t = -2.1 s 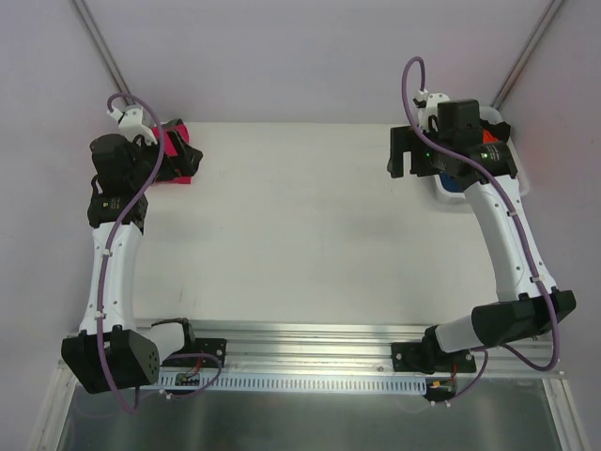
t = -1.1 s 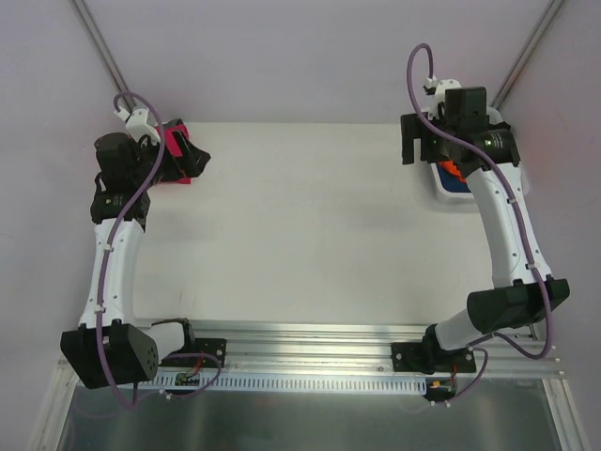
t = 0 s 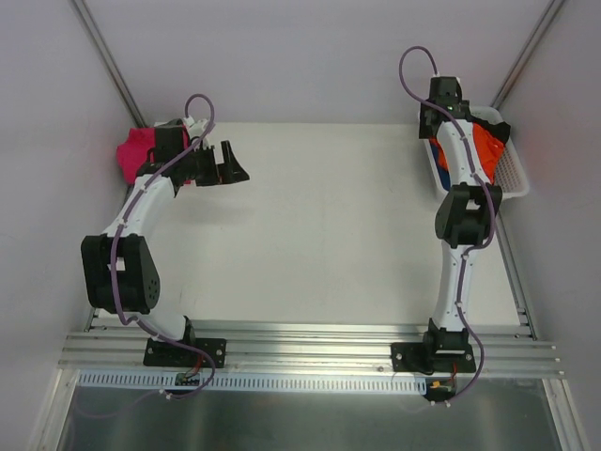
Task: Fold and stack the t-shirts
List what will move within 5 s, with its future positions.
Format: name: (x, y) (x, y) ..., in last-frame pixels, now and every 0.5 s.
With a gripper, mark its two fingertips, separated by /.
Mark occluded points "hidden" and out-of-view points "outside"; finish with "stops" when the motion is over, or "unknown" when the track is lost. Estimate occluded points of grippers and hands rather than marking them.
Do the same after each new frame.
orange t-shirt: (470, 152) (472, 150) (474, 151) (474, 151) (472, 145) (456, 110) (359, 153) (306, 199) (304, 230) (303, 238) (303, 238)
robot's left gripper: (225, 178)/(248, 176) (233, 193)/(256, 191) (235, 194)/(257, 190) (243, 198)/(265, 196) (244, 198)/(267, 196) (234, 194)/(259, 192) (212, 184)/(239, 180) (192, 178)/(221, 172) (200, 184)/(226, 178) (212, 197)/(235, 188) (217, 194)/(239, 184)
robot's right gripper: (433, 136)/(458, 136) (426, 137)/(446, 137) (433, 128)/(453, 129) (441, 137)/(451, 137) (446, 139)/(446, 139) (459, 101)/(459, 101) (348, 106)/(348, 106) (370, 150)/(375, 148) (365, 177)/(382, 170) (338, 179)/(355, 175) (344, 190)/(359, 187)

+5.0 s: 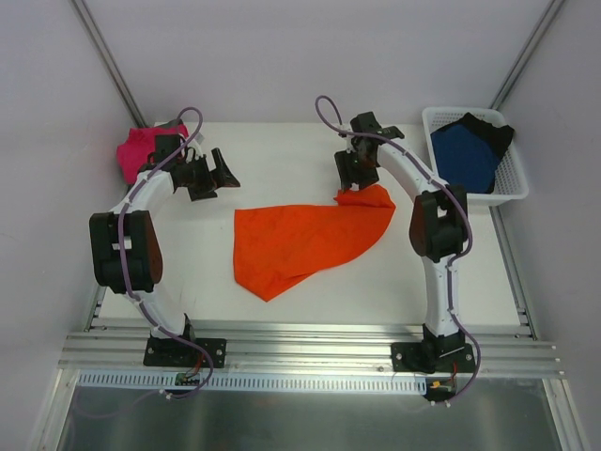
orange t-shirt: (303, 238) (303, 238) (303, 238) (303, 238) (303, 238) (303, 238) (304, 236) (316, 218) (339, 211) (360, 240) (362, 243)
robot's left gripper: (217, 194)/(239, 184) (219, 194)/(241, 183) (221, 189)/(242, 177) (224, 192)/(244, 179) (223, 194)/(243, 181) (221, 195)/(241, 181) (221, 195)/(241, 181) (222, 195)/(242, 181) (230, 189)/(251, 177) (225, 183)/(247, 173) (229, 196)/(251, 188)
robot's right gripper: (343, 192)/(359, 189) (350, 195)/(350, 195) (365, 217)/(366, 217) (339, 191)/(358, 187) (337, 211)/(354, 207) (338, 211)/(354, 207) (346, 210)/(346, 210) (348, 163)/(348, 163) (380, 222)/(388, 218) (356, 196)/(377, 190) (350, 191)/(366, 188)

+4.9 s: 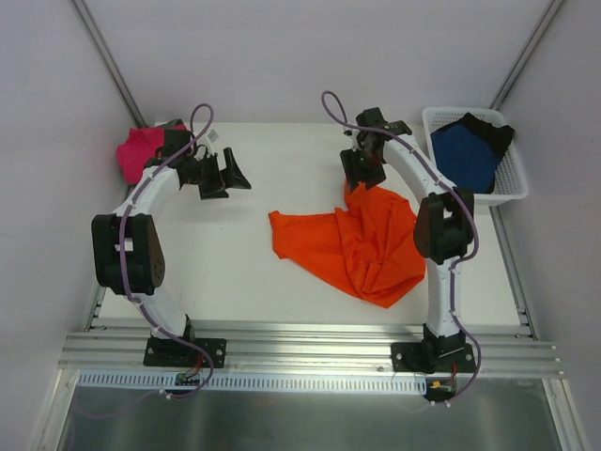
orange t-shirt: (362, 243) (362, 243) (362, 243) (362, 243) (362, 243) (362, 243) (362, 243) (362, 243) (362, 243) (350, 226) (342, 167)
robot's left gripper: (228, 194)/(250, 185) (233, 202)/(255, 197) (237, 203)/(258, 196) (259, 208)/(273, 201) (270, 211)/(279, 206) (277, 212)/(282, 210) (279, 213)/(280, 212) (275, 213)/(276, 213) (272, 210)/(272, 209) (256, 186)/(257, 186) (233, 127)/(234, 127)
robot's right gripper: (351, 192)/(366, 188) (351, 186)/(363, 184) (356, 186)/(356, 186) (359, 161)/(363, 161) (353, 172)/(367, 169) (344, 182)/(358, 179) (343, 182)/(357, 179) (343, 186)/(357, 183) (354, 190)/(355, 189) (368, 162)/(368, 162) (403, 120)/(403, 120)

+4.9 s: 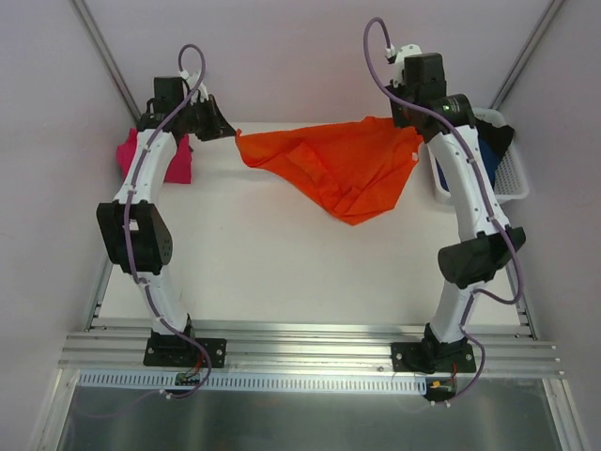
orange t-shirt: (347, 163) (310, 190) (320, 223) (376, 259) (418, 288) (365, 232) (313, 207) (299, 240) (296, 248) (300, 249) (308, 248)
robot's left gripper: (235, 132)/(236, 132) (216, 133)/(217, 133) (187, 145)/(188, 145) (165, 133)/(166, 133) (211, 168)/(231, 168) (181, 158)/(198, 150) (158, 160)/(177, 150) (191, 180)/(207, 170) (187, 174)/(204, 164) stops
robot's right gripper: (401, 115)/(401, 115) (416, 166)/(416, 166) (436, 187)/(436, 187) (455, 174)/(455, 174) (439, 193)/(439, 193) (357, 108)/(357, 108) (327, 114)/(327, 114) (330, 170)/(330, 170) (316, 169)/(316, 169) (368, 194)/(368, 194) (390, 205)/(390, 205)

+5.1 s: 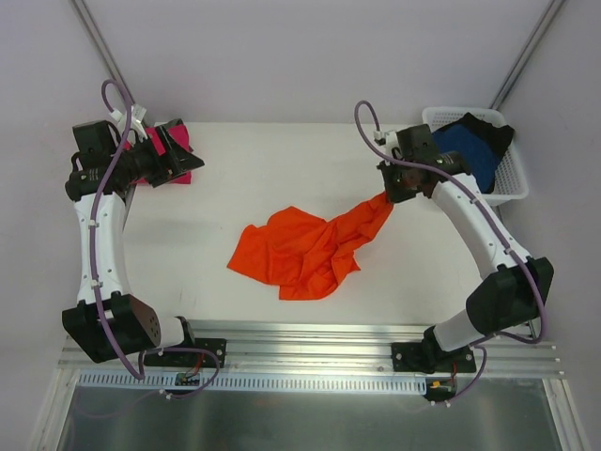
orange t-shirt: (310, 248) (318, 236) (322, 232) stops
robot's left gripper: (185, 170)/(202, 160) (185, 170)/(202, 160) (185, 170)/(202, 161) (185, 170)/(202, 161) (186, 171)/(203, 161) (186, 171)/(203, 161) (188, 177)/(204, 167) (187, 178)/(203, 168) (186, 179)/(202, 168) (237, 203)/(253, 198) (262, 244)/(275, 257)
robot's right gripper: (387, 199)/(387, 199) (363, 138)/(363, 138) (347, 150)/(347, 150) (365, 183)/(365, 182) (384, 181)/(398, 182) (377, 186)/(388, 187) (378, 181)/(388, 181) (379, 187)/(387, 187) (383, 185)/(383, 185) (393, 177)/(393, 177) (395, 177)/(395, 177)

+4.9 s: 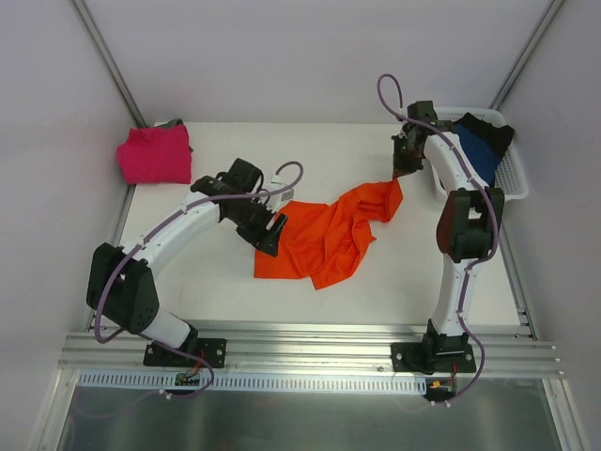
orange t-shirt: (327, 233) (327, 233) (327, 233) (327, 233) (327, 233) (327, 232) (328, 231) (329, 228) (323, 216) (321, 202) (320, 189)
robot's left gripper: (261, 242)/(276, 253) (269, 253)/(277, 272) (311, 256)/(315, 276) (321, 275)/(324, 295) (318, 286)/(321, 305) (328, 276)/(330, 293) (328, 277)/(329, 285) (326, 273)/(326, 274) (283, 190)/(283, 191) (229, 143)/(230, 144) (185, 129)/(186, 130)
robot's right gripper: (395, 176)/(395, 176) (397, 177)/(397, 177) (398, 183)/(398, 183) (400, 181)/(400, 181) (400, 183)/(400, 183) (401, 186)/(401, 186) (401, 186)/(401, 186) (400, 186)/(400, 186) (410, 163)/(410, 163) (430, 133)/(430, 133) (461, 141)/(461, 141)

